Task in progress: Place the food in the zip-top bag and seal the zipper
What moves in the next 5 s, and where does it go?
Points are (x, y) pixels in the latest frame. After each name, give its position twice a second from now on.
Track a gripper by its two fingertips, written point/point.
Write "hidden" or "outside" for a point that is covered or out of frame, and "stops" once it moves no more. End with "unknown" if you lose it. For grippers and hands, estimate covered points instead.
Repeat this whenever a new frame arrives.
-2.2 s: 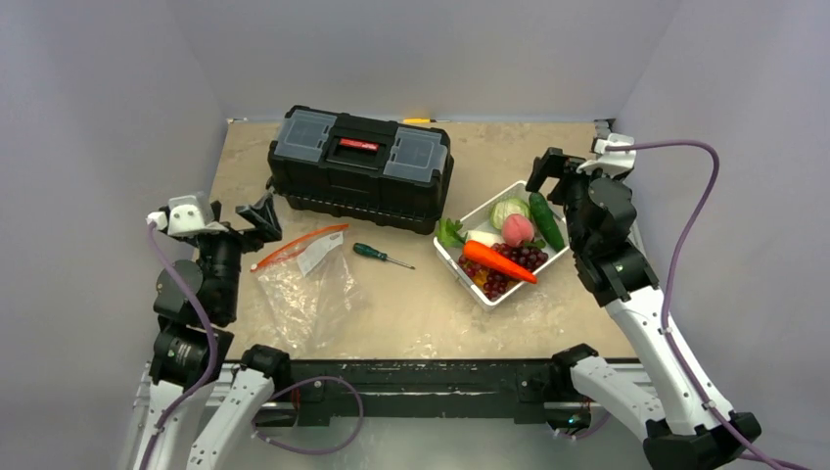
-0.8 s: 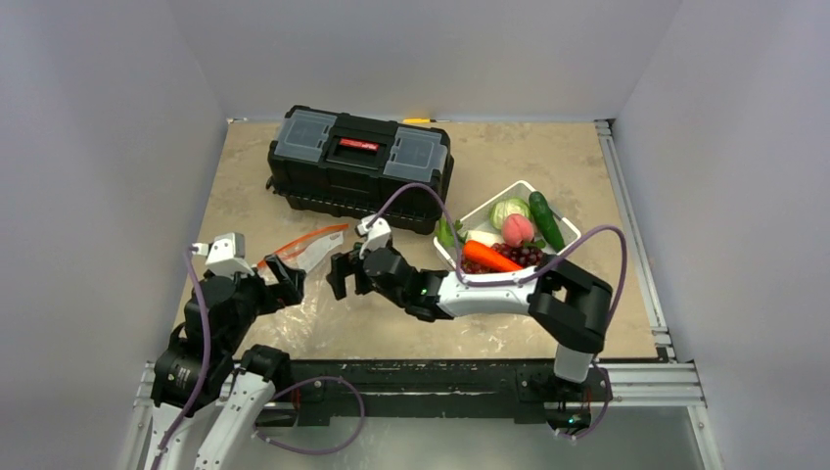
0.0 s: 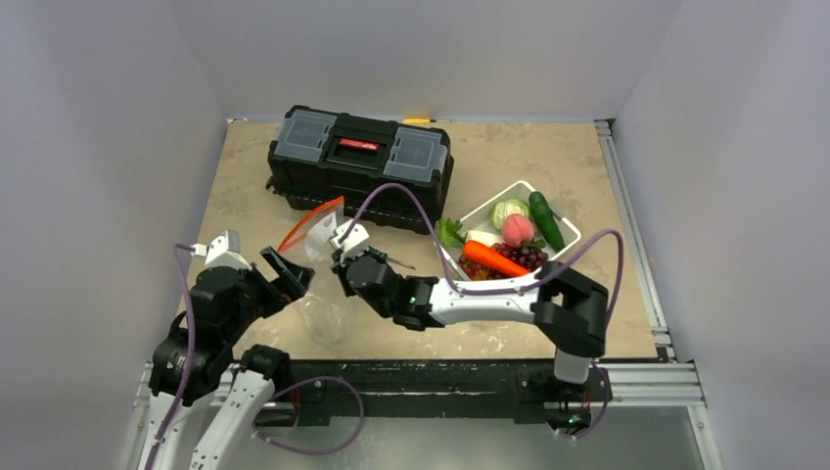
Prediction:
clear zip-top bag with orange zipper: (322, 269) (347, 269) (342, 264) (342, 264) (343, 264) (342, 264) (323, 260) (294, 267) (311, 293) (323, 293) (324, 292)
robot's left gripper: (281, 288)/(310, 271) (290, 306)/(294, 268) (297, 283)/(304, 240) (308, 268)/(315, 231) (308, 271)/(314, 233) (312, 259)/(316, 231) (302, 249)/(302, 249) (280, 257)/(280, 257) (315, 269)/(315, 269) (314, 272)/(327, 271) (302, 268)/(317, 267)
robot's right gripper: (336, 263)/(336, 263) (370, 276)/(370, 276) (370, 281)/(370, 281) (371, 281)/(371, 281) (370, 281)/(370, 281) (370, 282)/(370, 282) (365, 288)/(373, 281) (335, 307)/(364, 277) (315, 288)/(347, 272) (340, 284)/(341, 284) (335, 275)/(335, 275)

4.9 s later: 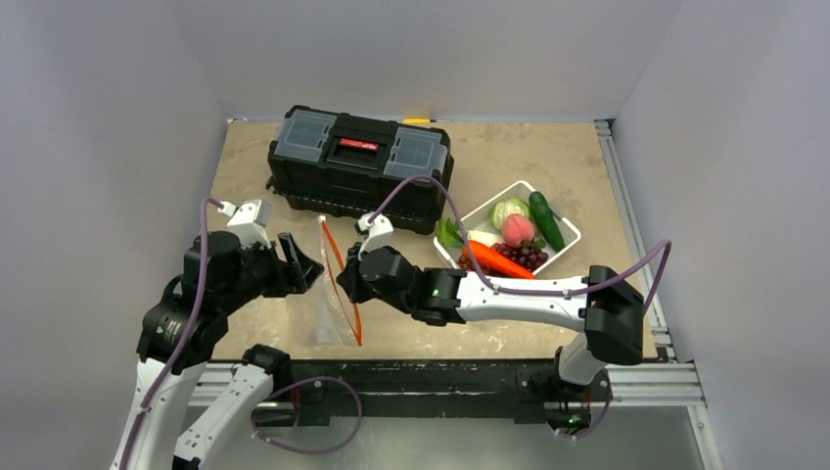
clear zip-top bag with orange zipper: (326, 293) (325, 290) (327, 287) (329, 284) (332, 283) (325, 279) stops
robot's left gripper: (298, 268)/(321, 267) (304, 266)/(320, 265) (317, 261)/(327, 260) (317, 259)/(328, 258) (326, 258)/(328, 258) (309, 264)/(310, 264) (309, 271)/(318, 271) (298, 271)/(298, 271) (322, 256)/(322, 256) (331, 260)/(331, 260) (337, 260)/(337, 260)
robot's right gripper: (338, 277)/(338, 277) (330, 272)/(330, 272) (333, 272)/(333, 272) (332, 272)/(332, 272) (335, 269)/(335, 269) (337, 266)/(337, 266) (331, 266)/(331, 266) (344, 272)/(344, 272) (347, 273)/(359, 269) (373, 264)/(403, 254) (459, 239)/(498, 239)

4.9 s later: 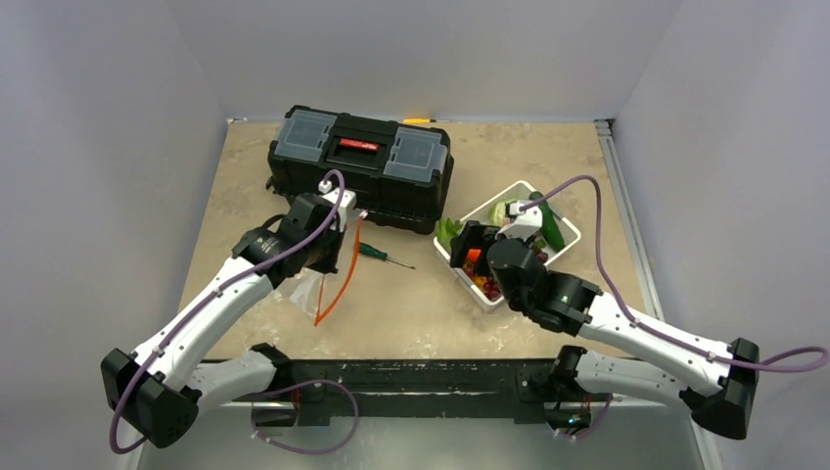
orange carrot with green leaves: (490, 257) (488, 258) (483, 261) (448, 258) (410, 267) (444, 259) (484, 251) (488, 251) (487, 252) (481, 223) (411, 268)
light red grape bunch: (477, 267) hidden hidden hidden (396, 294) hidden hidden hidden (467, 251) stops
robot's right gripper: (451, 240)/(489, 243) (465, 257)/(497, 242) (477, 264)/(492, 255) (479, 252)/(492, 246) (400, 277)/(410, 270) (462, 235)/(476, 233) (466, 256)/(491, 248) (481, 252)/(498, 250) (479, 263)/(488, 262) (482, 230)/(487, 230) (420, 275)/(422, 274)

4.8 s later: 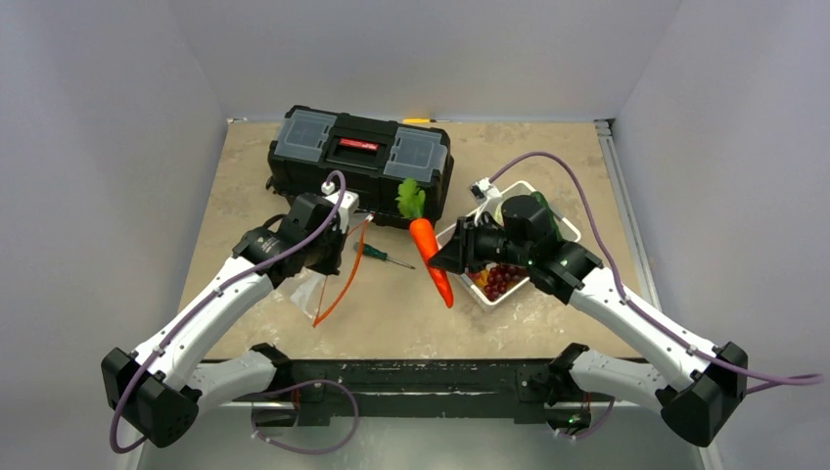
clear zip-top bag with orange zipper: (324, 273) (324, 273) (328, 273) (329, 273) (342, 276) (348, 276) (345, 273) (336, 271) (329, 267) (321, 263) (315, 267)
orange carrot with green leaves: (425, 247) (382, 312) (363, 292) (350, 267) (345, 260) (341, 268) (336, 276) (335, 274) (337, 273) (340, 273) (325, 277)
robot's left gripper: (340, 261)/(340, 261) (340, 261)/(340, 261) (338, 259)/(338, 259) (337, 259)/(337, 259) (346, 267)/(346, 267) (345, 273)/(345, 273) (336, 264)/(336, 264) (335, 261)/(335, 261) (300, 250)/(300, 250) (283, 256)/(283, 256) (286, 256)/(286, 256)
robot's right gripper: (431, 261)/(435, 259) (392, 320)/(393, 319) (368, 297)/(371, 300) (349, 275)/(351, 278) (341, 259)/(345, 261) (335, 269)/(348, 269) (347, 278)/(366, 272) (357, 294)/(381, 285) (334, 276)/(334, 276) (330, 279)/(330, 279) (328, 272)/(329, 272)

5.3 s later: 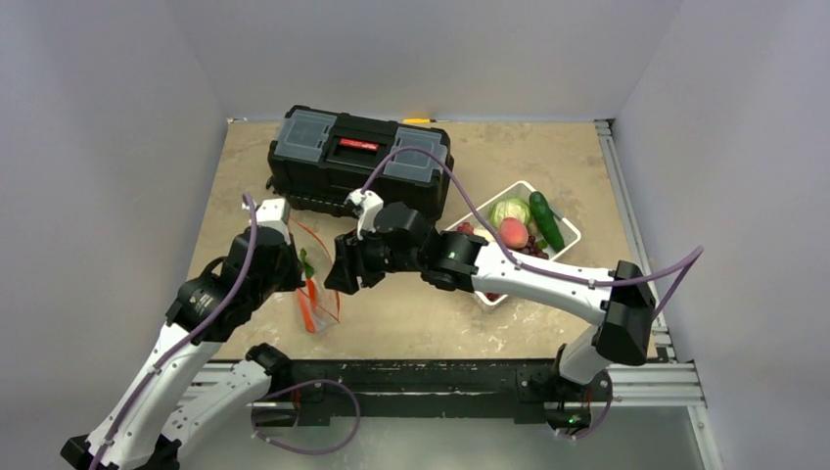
clear zip-top bag with orange zipper: (313, 274) (324, 271) (330, 268) stops
dark green cucumber: (546, 221) (546, 221) hidden (546, 221) (545, 223) hidden hidden (520, 174) (405, 239) (357, 266) (350, 274)
robot's left gripper: (301, 265)/(301, 265) (319, 257)/(319, 257) (327, 260)/(327, 260) stops
robot's right gripper: (326, 282)/(341, 273) (417, 228)/(448, 222) (531, 197)/(560, 208) (533, 201)/(563, 203) (529, 203)/(555, 204) (531, 200)/(548, 200) (535, 195)/(548, 195) (523, 152)/(537, 153) (409, 213)/(413, 212) (357, 241)/(362, 238) (350, 250)/(359, 250)

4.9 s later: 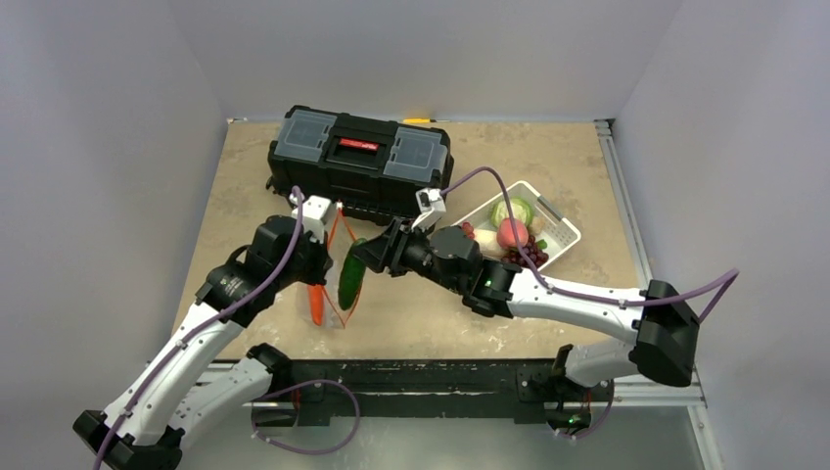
orange carrot with green leaves: (315, 287) (315, 287) (314, 286) (314, 286) (325, 273) stops
dark green cucumber: (351, 274) (342, 273) (339, 286) (336, 298) (330, 292) stops
robot's right gripper: (354, 249)/(362, 249) (338, 248)/(350, 248) (325, 241)/(354, 238) (330, 242)/(359, 233) (358, 253)/(387, 241) (379, 254)/(410, 245) (484, 230)/(514, 238) (469, 242)/(492, 247) (456, 252)/(474, 255) (462, 250)/(465, 250) (472, 232)/(472, 232)

